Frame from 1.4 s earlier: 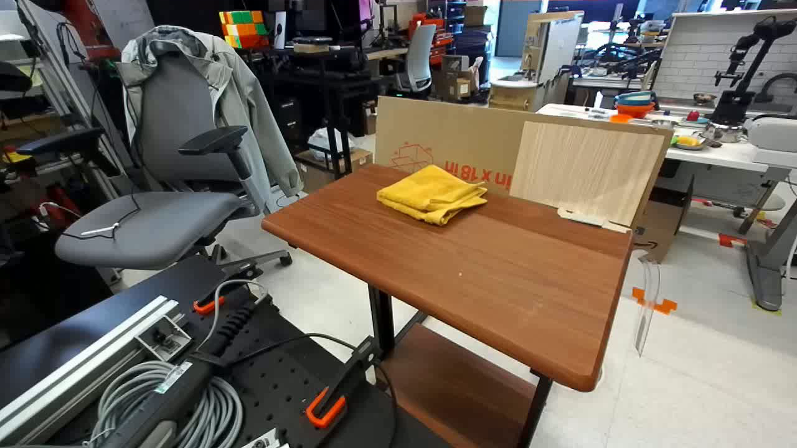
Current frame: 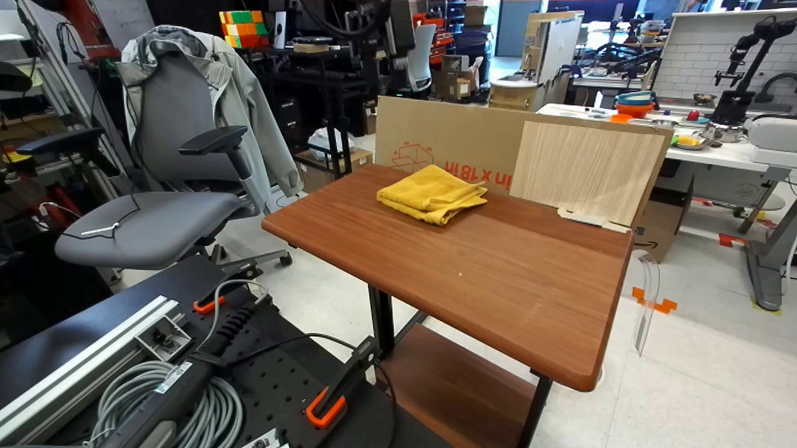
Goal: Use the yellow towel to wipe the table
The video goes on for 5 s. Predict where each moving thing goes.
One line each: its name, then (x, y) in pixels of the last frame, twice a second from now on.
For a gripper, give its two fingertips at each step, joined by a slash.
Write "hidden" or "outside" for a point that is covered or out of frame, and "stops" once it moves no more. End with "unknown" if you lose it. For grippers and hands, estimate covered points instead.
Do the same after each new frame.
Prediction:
yellow towel: (432, 194) (432, 194) (432, 194) (434, 195) (438, 198) (424, 197) (375, 201) (378, 218) (458, 266) (517, 294) (528, 274)
gripper: (401, 88)/(376, 86) (436, 126)/(416, 118) (428, 134)/(410, 125) (419, 180)/(411, 168) (432, 207)/(430, 191) (418, 212)/(411, 199) (352, 205)/(340, 197) (368, 222)/(355, 217) (459, 271)/(448, 257) (492, 306)/(497, 284) (532, 289)/(550, 270)

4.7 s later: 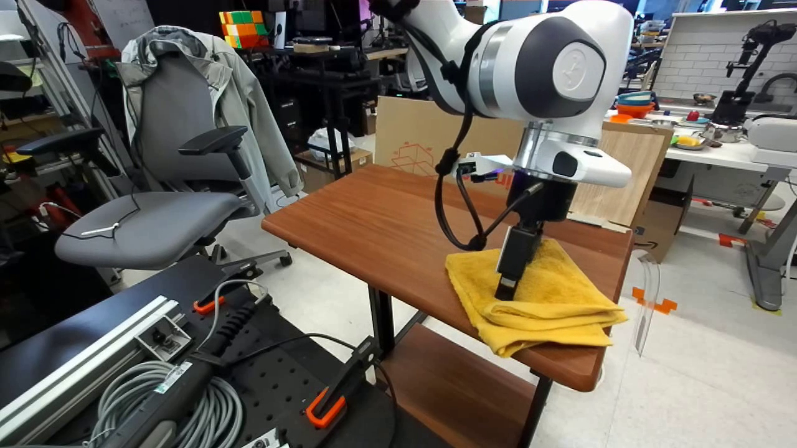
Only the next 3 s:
yellow towel: (533, 297) (524, 254) (514, 210) (420, 179) (391, 189) (418, 212) (454, 238)
gripper: (506, 301)/(518, 279) (545, 275)/(567, 257) (492, 216)/(507, 198) (406, 193)/(411, 176) (379, 200)/(378, 185) (415, 241)/(417, 225) (448, 218)/(451, 200)

